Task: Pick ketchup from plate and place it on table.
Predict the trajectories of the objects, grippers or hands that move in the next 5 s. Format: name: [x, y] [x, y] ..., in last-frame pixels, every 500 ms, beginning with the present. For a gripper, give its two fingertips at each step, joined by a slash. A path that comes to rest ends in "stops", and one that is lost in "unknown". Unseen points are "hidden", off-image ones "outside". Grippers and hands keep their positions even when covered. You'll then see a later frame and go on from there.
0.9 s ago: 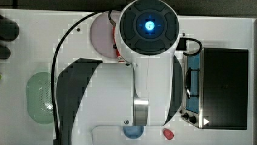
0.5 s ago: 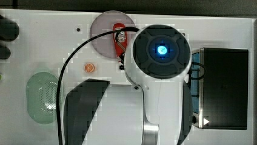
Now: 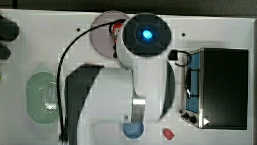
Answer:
red ketchup bottle: [120, 40] hidden hidden hidden hidden hidden hidden hidden [138, 48] [138, 60] [139, 76]
gripper: [142, 74]/[123, 56] [134, 63]/[116, 53] [133, 57]/[114, 53] [131, 46]/[114, 43] [129, 48]/[113, 47] [125, 43]/[114, 42] [125, 44]/[114, 43] [136, 44]/[122, 41] [144, 58]/[129, 51] [142, 81]/[130, 74] [143, 92]/[132, 84]

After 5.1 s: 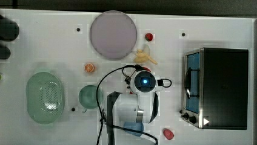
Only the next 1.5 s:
gripper: [144, 92]/[132, 83] [145, 87]/[131, 76] [153, 71]/[135, 56] [160, 77]/[138, 57]

